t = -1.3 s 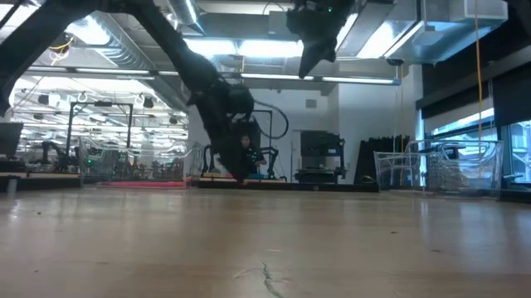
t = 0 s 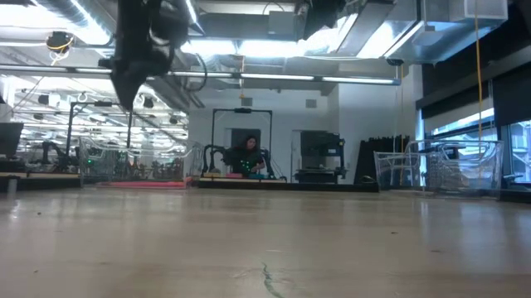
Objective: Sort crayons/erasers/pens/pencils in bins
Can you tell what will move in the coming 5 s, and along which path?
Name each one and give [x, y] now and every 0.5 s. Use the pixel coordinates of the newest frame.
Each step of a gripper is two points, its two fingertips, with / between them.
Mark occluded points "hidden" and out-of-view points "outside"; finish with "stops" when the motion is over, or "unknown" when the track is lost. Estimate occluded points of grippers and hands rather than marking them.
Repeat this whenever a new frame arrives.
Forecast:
orange crayon: [129, 110] [123, 147] [117, 184] stops
robot's left gripper: [129, 105]/[129, 105] [121, 139]/[121, 139] [125, 144]/[128, 145] [145, 127]/[145, 127] [171, 53]/[171, 53] [148, 29]/[148, 29] [136, 34]/[136, 34] [145, 56]/[145, 56] [150, 76]/[150, 76] stops
robot's right gripper: [305, 38]/[305, 38] [305, 38]/[305, 39] [305, 38]/[305, 39] outside outside outside outside [444, 11]/[444, 11] [414, 54]/[414, 54] [410, 76]/[410, 76] [411, 75]/[410, 76]

